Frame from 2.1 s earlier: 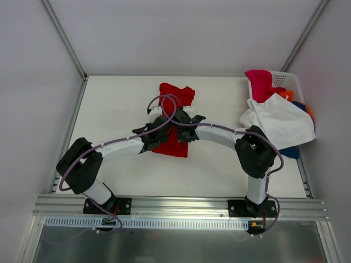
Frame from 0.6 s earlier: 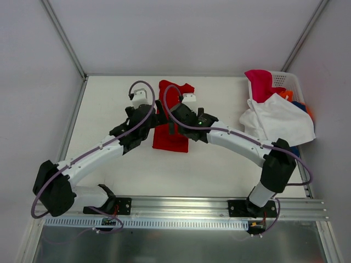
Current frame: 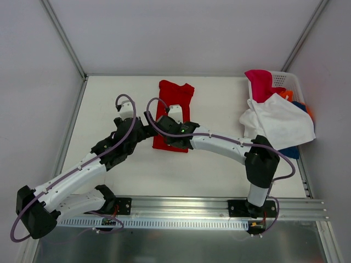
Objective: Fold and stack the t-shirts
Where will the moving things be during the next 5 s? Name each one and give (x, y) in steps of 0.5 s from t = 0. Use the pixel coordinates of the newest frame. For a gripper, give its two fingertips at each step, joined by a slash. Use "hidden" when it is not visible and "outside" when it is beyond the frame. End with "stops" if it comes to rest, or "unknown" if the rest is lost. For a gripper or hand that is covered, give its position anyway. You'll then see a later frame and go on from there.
robot's left gripper: (135, 126)/(155, 123) (134, 131)/(154, 128) (121, 131)/(141, 125) (121, 132)/(140, 127) (120, 133)/(140, 127) (121, 133)/(141, 128) (121, 134)/(141, 129) (123, 136)/(143, 132) (144, 140)/(159, 139) (147, 139)/(160, 136) (149, 137)/(159, 131)
robot's right gripper: (175, 137)/(175, 137) (174, 142)/(174, 142) (174, 147)/(174, 147) (174, 147)/(174, 147) (176, 144)/(176, 144) (170, 135)/(170, 135) (169, 124)/(170, 124) (171, 103)/(189, 102) (195, 142)/(213, 144) (181, 141)/(197, 145) (175, 131)/(189, 137)

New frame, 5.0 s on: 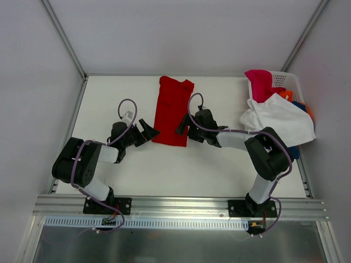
red t-shirt: (173, 112) (173, 112) (172, 112) (173, 113) (173, 114) (174, 118) (174, 118) (174, 111) (174, 111) (172, 106) (171, 99)
robot's left gripper: (149, 137)/(159, 131) (151, 136)/(160, 129) (152, 135)/(160, 128) (153, 136)/(159, 131) (156, 138)/(156, 138) (161, 140)/(161, 139) (160, 136)/(161, 136) (163, 121)/(164, 121) (165, 110)/(165, 110) (165, 99)/(165, 98) (162, 88)/(163, 88)
robot's right gripper: (175, 131)/(189, 137) (175, 130)/(189, 137) (169, 140)/(183, 146) (179, 145)/(183, 147) (182, 147)/(182, 147) (186, 150)/(186, 150) (189, 141)/(189, 141) (188, 122)/(188, 122) (190, 111)/(191, 111) (184, 99)/(184, 99) (187, 90)/(187, 90)

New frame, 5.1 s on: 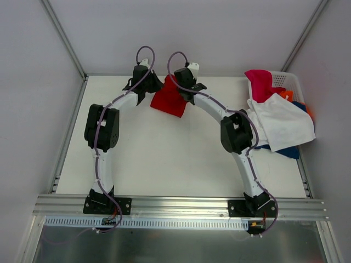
red t-shirt: (171, 98) (178, 89) stops
robot's left gripper: (163, 85)/(163, 85) (164, 69)/(175, 65) (162, 73)/(175, 70) (149, 103)/(163, 100) (150, 114)/(159, 106) (165, 106)/(174, 97) (172, 104)/(183, 94) (160, 104)/(173, 92) (161, 115)/(172, 102) (168, 106)/(177, 94) (171, 100)/(175, 93)
robot's right gripper: (187, 89)/(187, 89) (197, 77)/(209, 82) (211, 73)/(225, 78) (216, 85)/(234, 93) (213, 120)/(232, 125) (220, 123)/(239, 128) (226, 121)/(246, 127) (225, 122)/(245, 127) (232, 122)/(252, 129) (235, 122)/(256, 128) (237, 120)/(258, 127)

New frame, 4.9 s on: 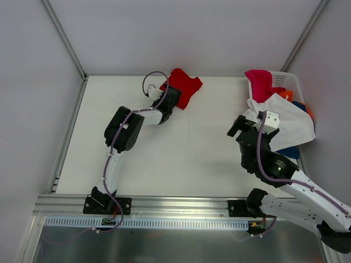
red t-shirt: (179, 89) (180, 85) (169, 84) (145, 82) (120, 81) (108, 85) (108, 88) (105, 87) (98, 86) (96, 87) (95, 88)
robot's left gripper: (170, 103)/(177, 90) (172, 93)/(173, 92) (158, 90)/(158, 89) (131, 88)/(132, 87) (104, 75)/(105, 75) (81, 86)/(91, 82) (81, 80)/(93, 73) (146, 75)/(157, 72) (123, 89)/(135, 83) (115, 90)/(127, 84) (151, 54)/(163, 52)
robot's right gripper: (237, 120)/(258, 127) (237, 121)/(258, 128) (234, 122)/(254, 128) (236, 126)/(256, 133) (241, 130)/(260, 137) (243, 133)/(262, 140) (244, 136)/(263, 143) (248, 142)/(265, 149) (255, 145)/(272, 153) (253, 144)/(270, 152) (237, 140)/(255, 146)

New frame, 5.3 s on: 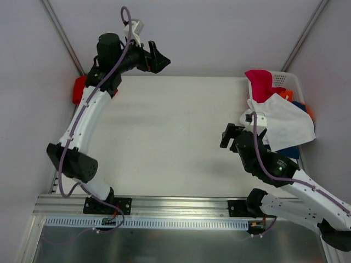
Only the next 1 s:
robot's left gripper: (153, 56)/(169, 60) (112, 116)/(134, 118) (114, 130)/(135, 132)
robot's right gripper: (224, 133)/(244, 135) (220, 139)/(241, 138) (224, 153)/(245, 150)

